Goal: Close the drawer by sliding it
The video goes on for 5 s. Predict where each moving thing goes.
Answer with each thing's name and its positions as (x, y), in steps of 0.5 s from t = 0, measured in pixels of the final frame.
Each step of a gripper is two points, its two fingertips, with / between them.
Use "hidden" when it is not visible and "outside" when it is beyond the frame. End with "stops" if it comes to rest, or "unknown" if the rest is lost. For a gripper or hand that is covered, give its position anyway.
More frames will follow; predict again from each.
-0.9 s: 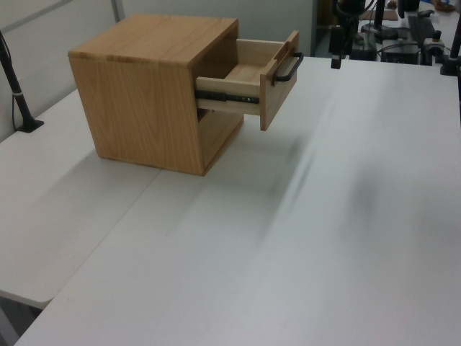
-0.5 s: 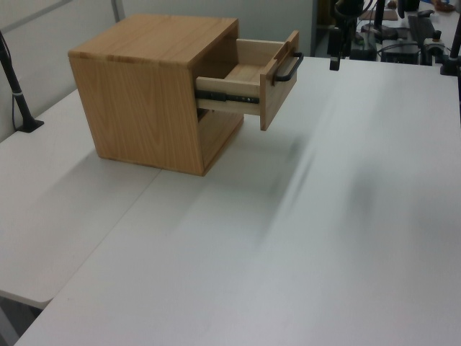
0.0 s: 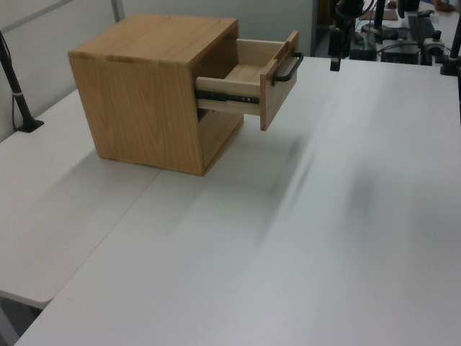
wooden drawer with black handle: (253, 79) (253, 79) (252, 78) (249, 78) (232, 76) (206, 73) (190, 71) stops
gripper: (344, 57)/(335, 70) (339, 70)/(337, 73) (331, 78)/(331, 79) (307, 79)/(307, 80) (276, 79)/(276, 80) (239, 70)/(239, 70) (231, 70)/(231, 70) (246, 71)/(246, 71) (300, 68)/(300, 68) (338, 54)/(336, 57) (347, 46)/(341, 56)

